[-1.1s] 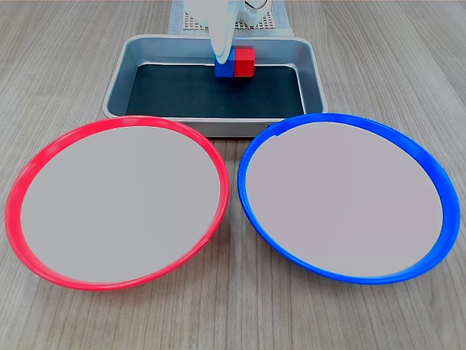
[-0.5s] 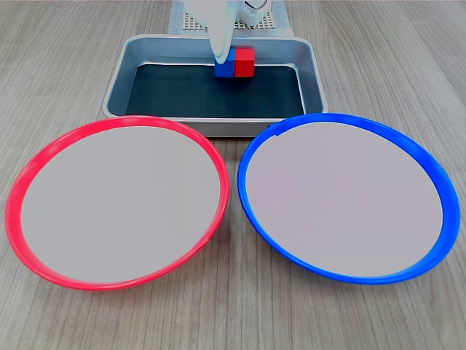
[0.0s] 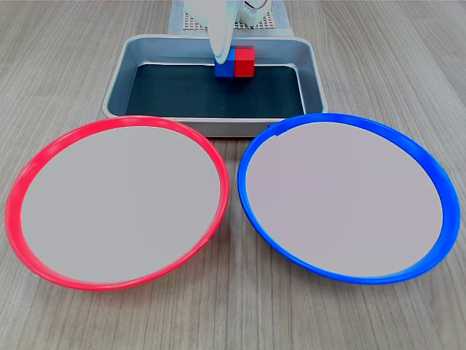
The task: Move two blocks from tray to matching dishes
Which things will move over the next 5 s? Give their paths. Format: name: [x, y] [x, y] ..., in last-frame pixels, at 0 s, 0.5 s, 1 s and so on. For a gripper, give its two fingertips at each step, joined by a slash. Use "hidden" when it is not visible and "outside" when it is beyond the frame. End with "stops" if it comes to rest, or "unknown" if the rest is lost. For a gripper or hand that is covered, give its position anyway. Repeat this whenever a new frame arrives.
red cube: [244, 62] [244, 62] [243, 62] [240, 63] [225, 65] [225, 65] [225, 65] [223, 69] [253, 69] [130, 164] [134, 186]
blue cube: [224, 63] [224, 63] [223, 63] [220, 63] [203, 63] stops
white robot gripper: [220, 61]/[221, 63] [233, 43]/[237, 43] [244, 40]/[251, 39] [255, 60]/[263, 59] [221, 45]/[228, 43] [200, 58]/[235, 47] [208, 61]/[234, 47] [213, 71]/[228, 55] [236, 66]/[269, 66] [122, 149]/[146, 168] [146, 111]/[176, 127]

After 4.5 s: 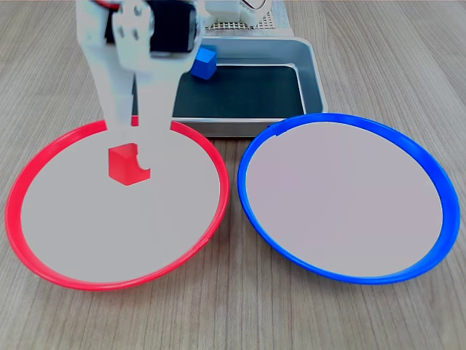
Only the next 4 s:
red cube: [130, 164] [134, 186] [138, 209] [142, 227] stops
blue cube: [203, 63] [203, 63] [203, 63] [215, 69] [273, 96] [331, 123] [348, 168] [342, 216] [341, 225]
white robot gripper: [122, 149]/[146, 168] [146, 111]/[176, 127] [170, 73]/[205, 86] [200, 50]/[240, 61] [256, 84]/[292, 94] [311, 118]/[345, 128] [291, 108]/[319, 114] [231, 62]/[237, 64] [219, 58]/[221, 60]

